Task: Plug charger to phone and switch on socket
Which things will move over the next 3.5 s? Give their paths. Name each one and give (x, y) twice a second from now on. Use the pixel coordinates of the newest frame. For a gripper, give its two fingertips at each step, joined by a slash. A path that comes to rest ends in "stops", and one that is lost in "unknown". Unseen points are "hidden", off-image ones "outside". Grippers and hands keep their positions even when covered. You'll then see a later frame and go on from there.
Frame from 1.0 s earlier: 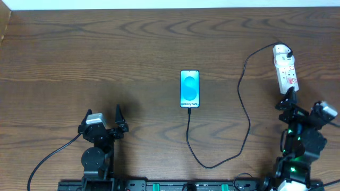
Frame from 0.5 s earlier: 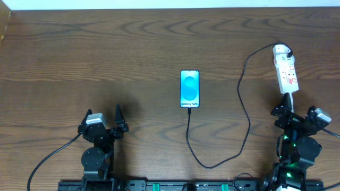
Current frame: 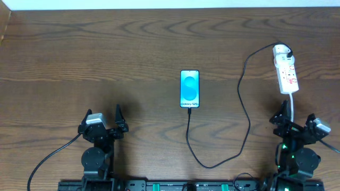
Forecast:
robot's right gripper: (287, 102)/(311, 115) (277, 104)/(304, 113) (265, 105)/(296, 108) (265, 105)/(296, 108) (260, 105)/(291, 107) stops

